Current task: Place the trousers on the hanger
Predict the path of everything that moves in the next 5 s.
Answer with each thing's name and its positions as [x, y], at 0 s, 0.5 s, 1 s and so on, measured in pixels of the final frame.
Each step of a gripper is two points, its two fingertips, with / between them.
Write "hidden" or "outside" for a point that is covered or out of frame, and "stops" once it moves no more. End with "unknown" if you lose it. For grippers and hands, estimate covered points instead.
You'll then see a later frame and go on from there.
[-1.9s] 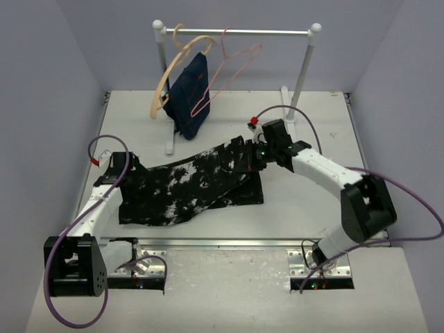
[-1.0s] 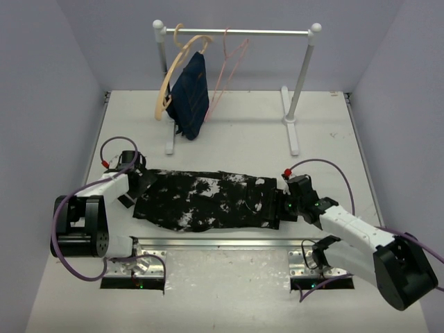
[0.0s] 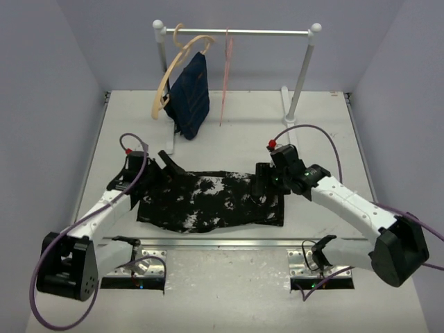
black and white patterned trousers: [210, 200] [214, 198] [228, 183] stops
pink wire hanger: [227, 75] [227, 75] [227, 75] [226, 75] [229, 75] [243, 73] [252, 72] [261, 75] [261, 75] [260, 75] [264, 74]
robot's left gripper: [167, 183]/[183, 170] [172, 189]/[187, 174] [168, 174]/[184, 160] [147, 169]/[168, 157] [150, 172]/[171, 162] [152, 172]/[173, 163] [154, 173]/[174, 164] [155, 174]/[175, 165] [156, 174]/[176, 165] [157, 173]/[177, 165] [151, 179]/[171, 167]
robot's right gripper: [254, 192]/[270, 192] [254, 192]/[270, 198] [266, 160]/[285, 164] [221, 104]/[244, 103] [220, 113]/[233, 112] [229, 103]/[236, 103] [233, 108]/[241, 107] [231, 111]/[254, 108] [245, 103]/[265, 103] [261, 109]/[264, 109] [262, 106]/[262, 106]

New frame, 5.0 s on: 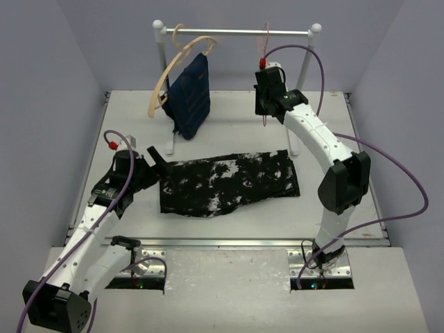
black and white patterned trousers: [228, 183] [228, 183] [226, 184] [237, 183] [248, 182] stops
pink wire hanger: [264, 74] [262, 76] [253, 142] [242, 162] [232, 182] [245, 177] [248, 176] [246, 175] [244, 175] [241, 175] [238, 176]
robot's left gripper: [151, 177]/[171, 166] [159, 203]/[177, 189] [172, 205]/[177, 201] [181, 194]/[181, 193] [221, 191]/[221, 191] [235, 193]/[235, 193] [246, 192]/[247, 192] [237, 188]/[249, 187] [232, 163]/[235, 163] [251, 175]/[253, 175] [231, 162]/[240, 158]
robot's right gripper: [262, 107]/[262, 107] [263, 116]/[263, 116] [253, 184]/[253, 184] [234, 211]/[234, 211] [231, 216]/[231, 216] [243, 213]/[243, 213] [249, 211]/[249, 211] [248, 207]/[248, 207] [246, 208]/[246, 208] [246, 210]/[246, 210] [241, 210]/[241, 210]

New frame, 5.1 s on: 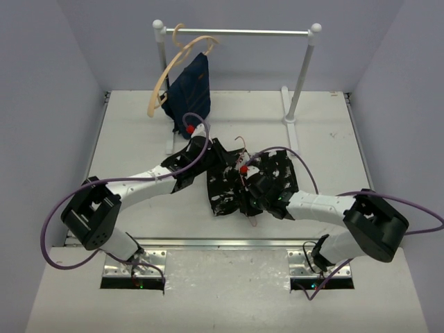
pink wire hanger: [237, 176] [238, 177] [238, 179] [238, 179] [234, 180] [229, 180] [221, 182] [215, 189] [212, 193] stops
robot's left gripper: [233, 159]/[236, 158] [233, 186]/[233, 186] [253, 184]/[253, 184] [224, 170]/[232, 167] [221, 163]/[231, 157] [230, 160]/[232, 158] [222, 162]/[222, 162] [218, 170]/[218, 170] [216, 174]/[216, 174] [206, 173]/[206, 173] [206, 175]/[206, 175]
robot's right gripper: [241, 210]/[241, 210] [241, 211]/[241, 211] [243, 213]/[243, 213] [244, 213]/[244, 213] [239, 214]/[239, 214] [235, 213]/[235, 213] [231, 227]/[248, 213] [237, 175]/[258, 176] [234, 186]/[234, 186] [254, 172]/[254, 172] [283, 188]/[283, 188]

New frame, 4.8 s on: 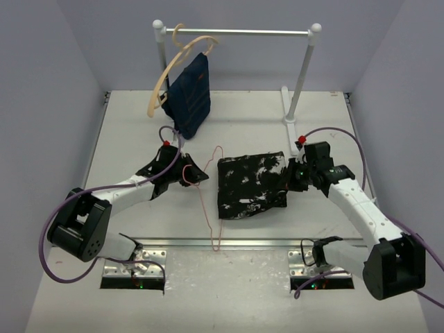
black and white patterned trousers: [251, 185] [249, 187] [234, 181] [233, 182] [232, 182] [232, 183] [233, 184] [235, 184] [234, 179] [234, 174] [237, 175]
pink wire hanger: [210, 194] [207, 195] [200, 192] [199, 192] [199, 192] [199, 193] [198, 194] [200, 191] [209, 170] [219, 150] [232, 145]
robot's left gripper: [207, 175]/[207, 175] [202, 177]/[202, 177] [197, 174]/[197, 174] [196, 174]/[196, 174] [197, 175]/[197, 175] [197, 176]/[197, 176] [197, 177]/[197, 177] [198, 176]/[198, 176] [204, 164]/[204, 164] [231, 129]/[231, 129] [242, 131]/[242, 131]
robot's right gripper: [279, 187]/[279, 187] [279, 189]/[279, 189] [273, 167]/[281, 168] [260, 166]/[260, 166] [256, 167]/[256, 167] [239, 158]/[239, 158] [241, 151]/[243, 152] [251, 202]/[252, 203] [253, 149]/[265, 149] [250, 171]/[262, 167] [240, 182]/[248, 180]

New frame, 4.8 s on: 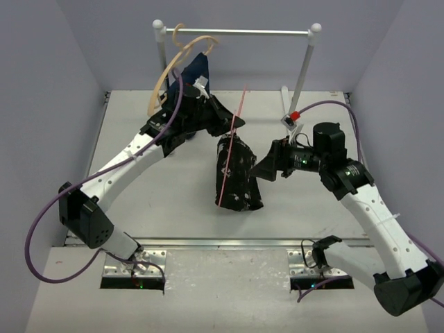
black and white patterned trousers: [237, 173] [238, 177] [238, 180] [238, 168] [247, 143] [254, 129] [255, 119] [249, 123] stops
pink wire hanger: [232, 144] [231, 147] [231, 149] [236, 127] [245, 97] [252, 78] [259, 69] [258, 80] stops
robot's left gripper: [244, 121]/[244, 121] [243, 130]/[243, 130] [238, 121]/[238, 121] [225, 117]/[229, 100] [210, 119]/[214, 105] [194, 158]/[203, 153] [185, 181]/[198, 180] [165, 173]/[185, 171] [131, 165]/[157, 157] [105, 179]/[129, 164] [104, 176]/[128, 161]
robot's right gripper: [249, 172]/[260, 166] [226, 183]/[232, 181] [220, 175]/[220, 175] [219, 147]/[219, 147] [229, 121]/[229, 121] [234, 93]/[234, 93] [244, 85]/[244, 85] [245, 101]/[251, 111] [270, 122]/[289, 127] [307, 168]/[335, 170] [309, 183]/[337, 185]

